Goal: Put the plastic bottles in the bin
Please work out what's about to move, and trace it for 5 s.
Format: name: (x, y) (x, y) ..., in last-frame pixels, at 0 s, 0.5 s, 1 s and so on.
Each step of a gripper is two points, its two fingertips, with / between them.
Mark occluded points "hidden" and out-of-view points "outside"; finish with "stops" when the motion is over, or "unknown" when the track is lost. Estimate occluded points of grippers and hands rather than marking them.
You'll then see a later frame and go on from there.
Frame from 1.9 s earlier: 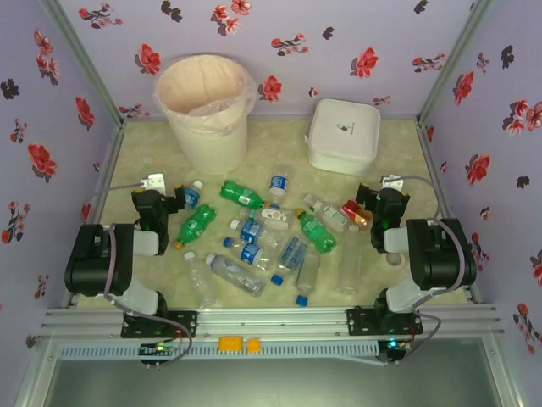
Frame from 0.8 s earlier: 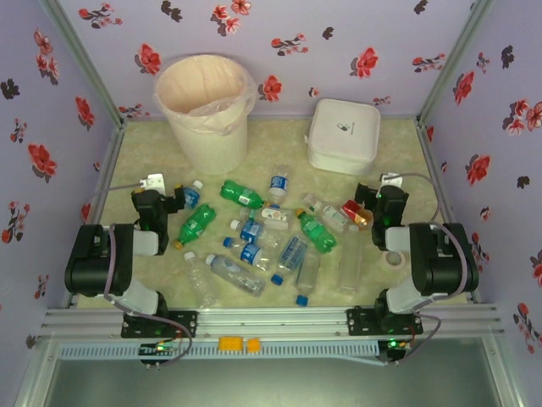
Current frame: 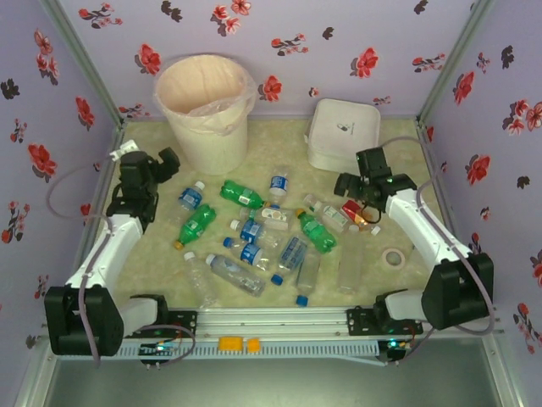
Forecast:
frosted square bottle: (350, 261) (350, 261) (350, 261) (341, 227) (331, 194) (317, 174) (316, 175) (308, 167) (264, 123) (208, 62) hidden
robot's left gripper: (140, 169)/(167, 153) (217, 190)/(243, 178) (230, 191)/(256, 178) (245, 186)/(271, 175) (275, 183)/(296, 180) (292, 181)/(312, 183) (302, 189)/(315, 190) (300, 188)/(308, 189) (261, 140)/(269, 138) (203, 72)/(213, 68) (188, 92)/(210, 85)
robot's right gripper: (344, 187)/(374, 197) (340, 241)/(366, 252) (339, 246)/(359, 255) (342, 231)/(356, 237) (324, 173)/(336, 181) (310, 160)/(319, 169) (310, 161)/(319, 170) (309, 154)/(328, 172) (333, 158)/(356, 175) (336, 157)/(361, 172) (331, 149)/(354, 164)

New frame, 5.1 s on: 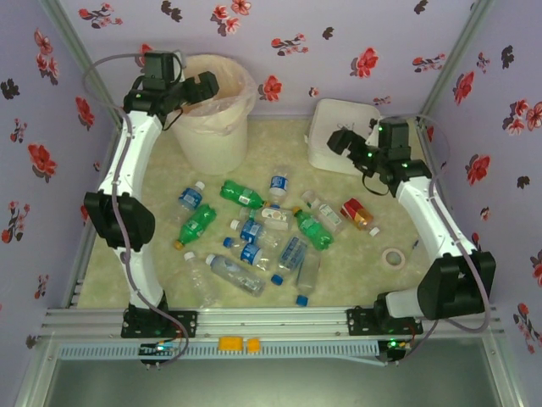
blue-label water bottle: (187, 203) (187, 203) (187, 203) (187, 203) (187, 203) (182, 200) (164, 185) (146, 170) (146, 136) (174, 73) (196, 62)
robot's left gripper: (184, 94)/(212, 84) (169, 106)/(199, 97) (137, 163)/(170, 153) (155, 206)/(184, 195) (166, 203)/(194, 196) (169, 209)/(196, 203) (169, 205)/(186, 202) (144, 191)/(161, 187) (116, 145)/(133, 134) (160, 69)/(174, 60) (192, 79)/(207, 73)
robot's right gripper: (332, 142)/(353, 157) (331, 148)/(351, 164) (300, 172)/(321, 183) (282, 184)/(307, 190) (291, 183)/(318, 188) (298, 184)/(327, 190) (302, 184)/(330, 189) (301, 184)/(331, 189) (301, 184)/(330, 188) (305, 181)/(334, 186) (314, 188)/(344, 193)

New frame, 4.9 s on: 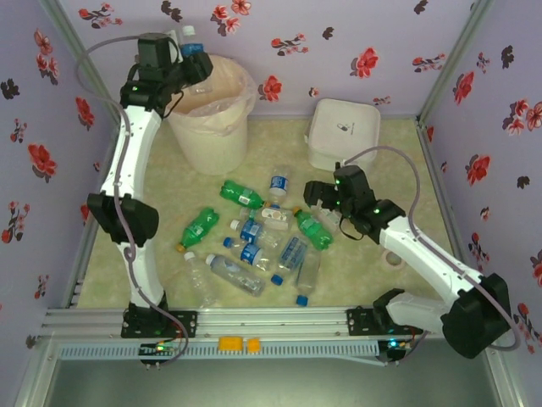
red and gold label bottle: (359, 216) (359, 216) (359, 216) (359, 216) (360, 216) (361, 213) (357, 199) (332, 175) (310, 168) (309, 168) (282, 147)
robot's left gripper: (191, 68)/(205, 61) (187, 90)/(209, 82) (188, 83)/(217, 74) (238, 125)/(268, 124) (262, 172)/(291, 171) (260, 184)/(288, 184) (270, 192)/(296, 195) (290, 184)/(313, 191) (301, 174)/(322, 182) (305, 173)/(318, 178) (277, 155)/(292, 158)
robot's right gripper: (312, 188)/(341, 193) (330, 194)/(361, 200) (351, 209)/(381, 213) (353, 207)/(382, 211) (348, 209)/(374, 211) (348, 210)/(368, 212) (350, 191)/(365, 195) (327, 159)/(337, 167) (305, 153)/(313, 162) (305, 154)/(313, 164) (328, 133)/(343, 152)

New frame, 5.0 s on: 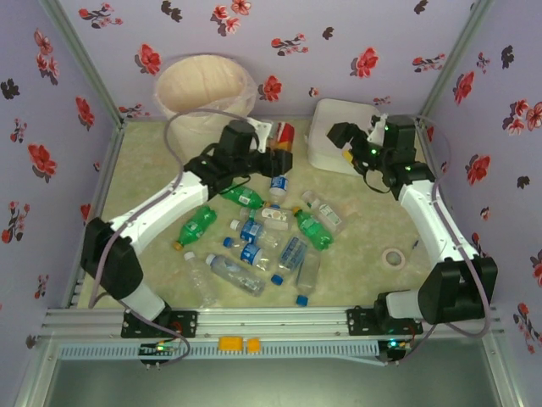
red and gold label bottle: (282, 147) (218, 75) (191, 75) hidden hidden hidden hidden hidden hidden hidden hidden
green bottle with yellow cap: (196, 226) (196, 226) (196, 226) (196, 226) (196, 226) (197, 226) (197, 226) (198, 226) (196, 226) (189, 218) (178, 199)
robot's left gripper: (276, 155)/(291, 157) (215, 85)/(232, 85) (182, 84)/(200, 83) (182, 93)/(209, 91) (168, 96)/(201, 93) (164, 195)/(194, 188) (173, 230)/(200, 219) (184, 229)/(211, 222) (182, 227)/(208, 220) (184, 223)/(201, 220) (169, 202)/(187, 198)
robot's right gripper: (328, 134)/(343, 153) (323, 176)/(344, 192) (315, 181)/(339, 192) (315, 185)/(340, 195) (312, 183)/(337, 193) (307, 172)/(330, 185) (291, 177)/(313, 190) stops

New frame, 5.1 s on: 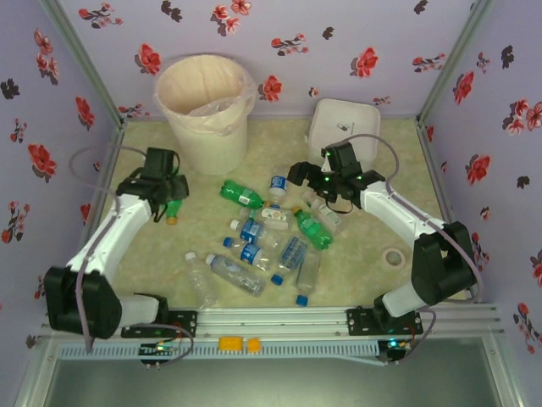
green bottle with yellow cap: (175, 195) (154, 124) (178, 71) hidden hidden hidden hidden hidden hidden hidden hidden
clear unlabeled bottle: (201, 281) (201, 281) (201, 281) (201, 281) (201, 281) (201, 281) (201, 281) (201, 281) (203, 278) (197, 265) (179, 240)
robot's left gripper: (162, 190)/(180, 186) (133, 122)/(154, 116) (169, 59)/(187, 54) (193, 64)/(209, 61) (188, 67)/(217, 62) (175, 119)/(209, 115) (181, 245)/(212, 234) (180, 286)/(209, 275) (196, 281)/(214, 273) (197, 275)/(213, 269) (173, 253)/(187, 245)
robot's right gripper: (291, 177)/(314, 189) (289, 177)/(312, 186) (302, 175)/(327, 182) (313, 179)/(340, 186) (318, 182)/(346, 189) (308, 184)/(334, 191) (305, 194)/(330, 202) (307, 198)/(331, 207) (310, 199)/(335, 208) (311, 197)/(337, 205) (314, 193)/(340, 202)

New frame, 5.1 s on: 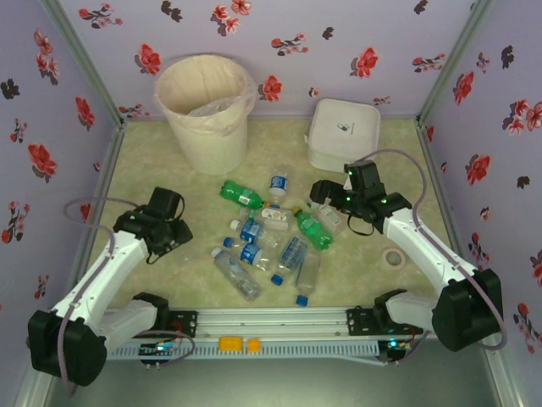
clear unlabeled bottle: (175, 235) (150, 170) (166, 76) (187, 59) (196, 77) hidden hidden hidden hidden hidden hidden
clear white-label bottle: (326, 213) (326, 213) (326, 213) (326, 213) (326, 213) (326, 213) (326, 213) (326, 213) (327, 212) (329, 211) (330, 195)
robot's left gripper: (170, 244)/(184, 236) (147, 175)/(161, 167) (156, 81)/(171, 74) (182, 63)/(196, 59) (181, 81)/(208, 74) (175, 70)/(208, 64) (231, 164)/(256, 158) (245, 191)/(269, 182) (243, 191)/(268, 183) (243, 194)/(268, 186) (251, 191)/(277, 188)
robot's right gripper: (316, 192)/(342, 202) (320, 190)/(346, 201) (319, 189)/(344, 200) (321, 188)/(346, 199) (325, 193)/(350, 205) (323, 198)/(348, 210) (322, 203)/(345, 207) (311, 204)/(333, 201) (313, 206)/(331, 202) (318, 207)/(331, 204) (324, 183)/(337, 184)

